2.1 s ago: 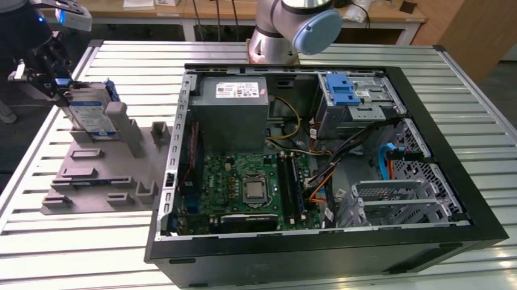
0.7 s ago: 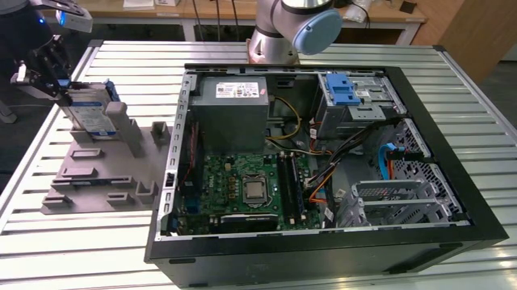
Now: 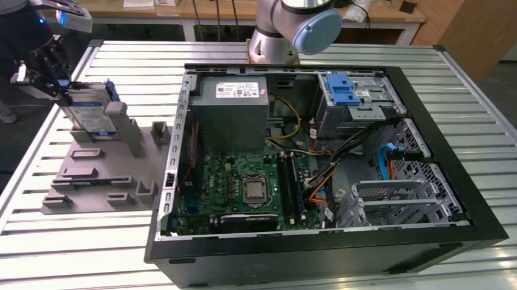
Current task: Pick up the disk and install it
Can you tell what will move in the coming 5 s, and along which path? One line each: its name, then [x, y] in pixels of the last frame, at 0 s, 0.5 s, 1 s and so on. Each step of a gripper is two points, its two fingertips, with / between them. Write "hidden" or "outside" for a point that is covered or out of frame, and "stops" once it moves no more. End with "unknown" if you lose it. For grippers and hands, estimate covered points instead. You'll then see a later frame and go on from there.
hard disk in blue caddy: [93, 111] [93, 111] [93, 111] [93, 111] [93, 111] [93, 111] [93, 111] [92, 110] [91, 107] [90, 104] [88, 102]
black robot gripper: [67, 105]/[70, 96] [67, 105]/[70, 96] [67, 105]/[70, 96] [67, 105]/[70, 96] [67, 105]/[70, 96] [67, 105]/[70, 96] [67, 105]/[70, 96] [66, 103]/[69, 94] [64, 101]/[68, 92] [62, 99]/[66, 90] [60, 96]/[64, 87]

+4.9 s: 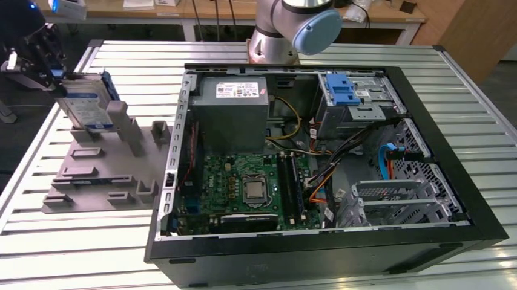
hard disk in blue caddy: [89, 102] [87, 99] [86, 97] [86, 96] [86, 96] [85, 95] [85, 94] [84, 93] [84, 91] stops
black robot gripper: [61, 97]/[65, 88] [58, 93]/[62, 84] [56, 90]/[60, 81] [55, 89]/[59, 80] [55, 89]/[59, 80] [55, 88]/[59, 79] [54, 87]/[58, 78] [53, 86]/[57, 77] [52, 85]/[56, 76] [51, 83]/[55, 74] [49, 81]/[53, 72]

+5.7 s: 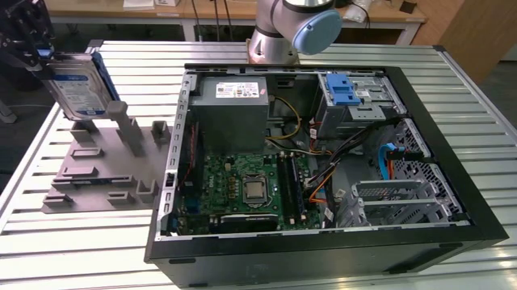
hard disk in blue caddy: [81, 86] [80, 84] [80, 83] [79, 82] [79, 80] [78, 79] [77, 78] [77, 76] [76, 74] stops
black robot gripper: [48, 79]/[52, 70] [47, 77]/[51, 68] [45, 75]/[49, 67] [44, 74]/[48, 65] [43, 72]/[47, 63] [42, 71]/[46, 62] [42, 70]/[46, 61] [40, 68]/[44, 59] [39, 66]/[43, 57] [37, 64]/[41, 55] [36, 62]/[40, 53]

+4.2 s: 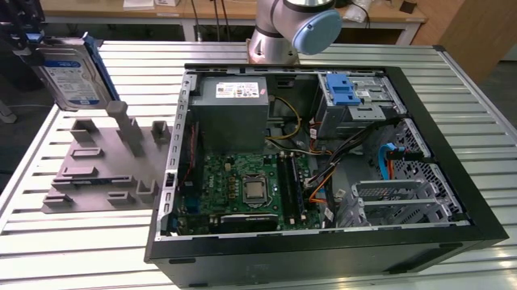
hard disk in blue caddy: [76, 73] [75, 72] [74, 70] [74, 69] [73, 67] [72, 65] [71, 64] [70, 62] [69, 60] [68, 58] [67, 55]
black robot gripper: [38, 65]/[42, 56] [37, 63]/[41, 54] [35, 61]/[40, 53] [34, 59]/[39, 51] [33, 58]/[37, 49] [31, 56]/[36, 47] [30, 54]/[35, 45] [29, 52]/[34, 43] [27, 49]/[32, 40] [25, 46]/[30, 37] [24, 44]/[28, 35]

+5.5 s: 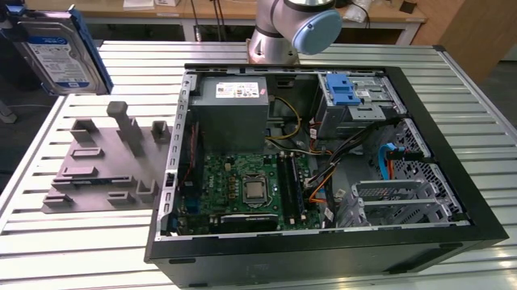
hard disk in blue caddy: [65, 53] [64, 51] [64, 49] [63, 48] [61, 45] [60, 43] [58, 40] [57, 37] [54, 31] [50, 25] [46, 18]
black robot gripper: [22, 41]/[27, 32] [20, 39]/[25, 30] [19, 37]/[24, 28] [18, 35]/[23, 27] [16, 32]/[21, 23] [14, 29]/[19, 20] [12, 26]/[17, 17] [10, 22]/[15, 14] [6, 17]/[11, 8] [3, 13]/[8, 4] outside

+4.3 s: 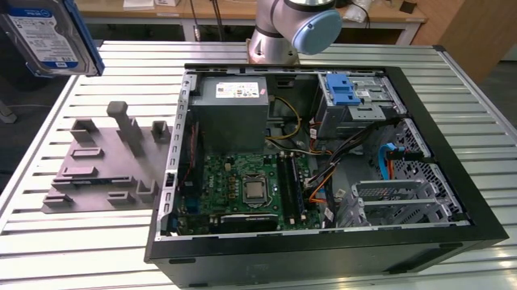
hard disk in blue caddy: [52, 28] [48, 21] [45, 16] [43, 15] [42, 14] [44, 17] [45, 19] [47, 22] [52, 24] [58, 25] [65, 26]

